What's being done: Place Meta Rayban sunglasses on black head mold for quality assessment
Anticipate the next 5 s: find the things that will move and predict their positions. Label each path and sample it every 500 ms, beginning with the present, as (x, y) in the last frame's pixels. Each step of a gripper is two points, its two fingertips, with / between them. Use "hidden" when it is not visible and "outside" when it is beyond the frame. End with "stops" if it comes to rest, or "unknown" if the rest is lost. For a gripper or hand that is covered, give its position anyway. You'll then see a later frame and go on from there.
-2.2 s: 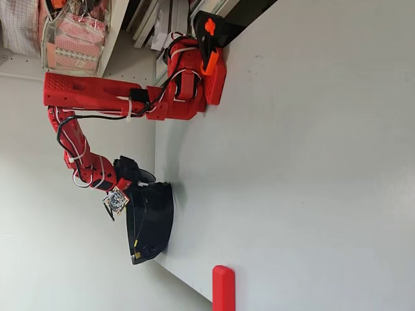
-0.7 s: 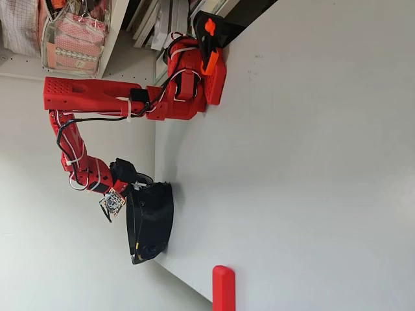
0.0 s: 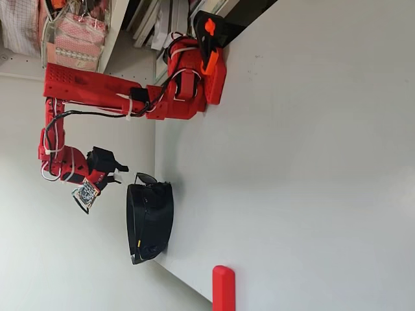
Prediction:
black robot gripper: (121, 182)/(128, 170) (123, 180)/(128, 172) (125, 178)/(127, 175) (138, 181)/(138, 178) (145, 187)/(142, 178) (150, 191)/(147, 179) (151, 193)/(148, 181) (145, 195)/(142, 183) (140, 196)/(137, 184) stops

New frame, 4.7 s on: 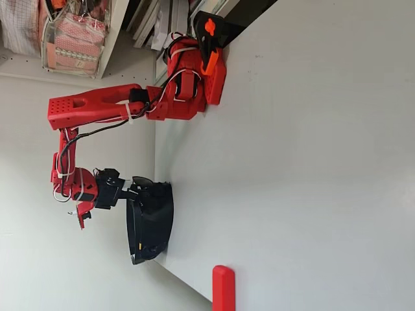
black robot gripper: (138, 196)/(135, 185) (138, 197)/(135, 185) (141, 195)/(138, 182) (145, 192)/(141, 179) (141, 191)/(138, 178) (143, 185)/(136, 169) (148, 191)/(144, 176) (152, 196)/(149, 181) (148, 196)/(145, 182) (144, 196)/(141, 182) (140, 195)/(137, 182)

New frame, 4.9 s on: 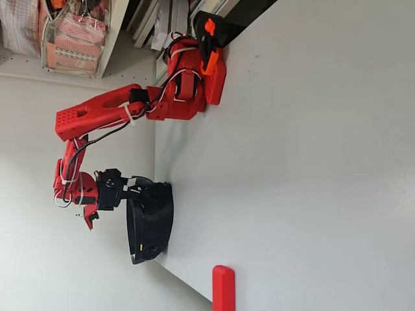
black robot gripper: (140, 196)/(137, 183) (140, 194)/(137, 181) (141, 192)/(137, 179) (141, 191)/(138, 178) (141, 190)/(138, 178) (141, 185)/(136, 170) (142, 189)/(138, 175) (143, 192)/(139, 179) (142, 191)/(138, 177) (142, 188)/(137, 173) (142, 187)/(137, 172)

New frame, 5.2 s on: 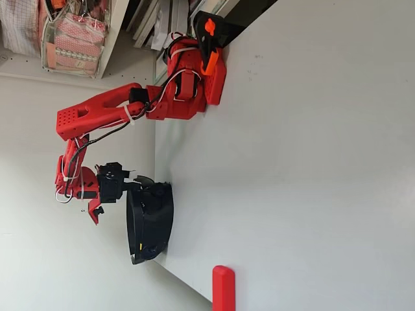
black robot gripper: (142, 187)/(137, 173) (142, 187)/(137, 173) (145, 189)/(141, 177) (144, 189)/(140, 177) (142, 190)/(139, 178) (141, 190)/(138, 178) (141, 190)/(137, 178) (130, 189)/(126, 178) (134, 191)/(131, 179) (139, 192)/(136, 180) (140, 193)/(136, 181)

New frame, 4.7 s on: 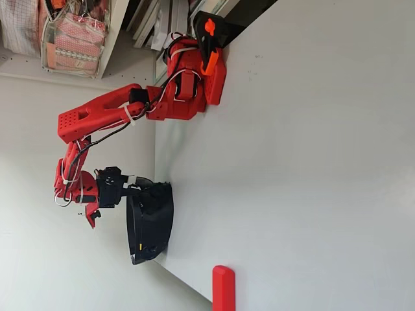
black robot gripper: (141, 193)/(137, 180) (139, 193)/(136, 181) (137, 194)/(134, 182) (136, 191)/(133, 179) (135, 188)/(131, 175) (138, 187)/(133, 173) (144, 188)/(139, 173) (149, 190)/(145, 177) (151, 192)/(146, 178) (140, 191)/(136, 178) (135, 191)/(132, 179)

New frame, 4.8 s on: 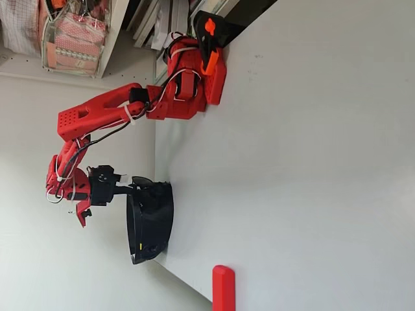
black robot gripper: (134, 190)/(130, 179) (137, 192)/(134, 180) (141, 193)/(137, 180) (144, 192)/(141, 179) (147, 190)/(144, 177) (148, 189)/(145, 175) (142, 189)/(138, 177) (137, 190)/(134, 178) (136, 186)/(133, 175) (136, 185)/(133, 173) (138, 190)/(134, 177)

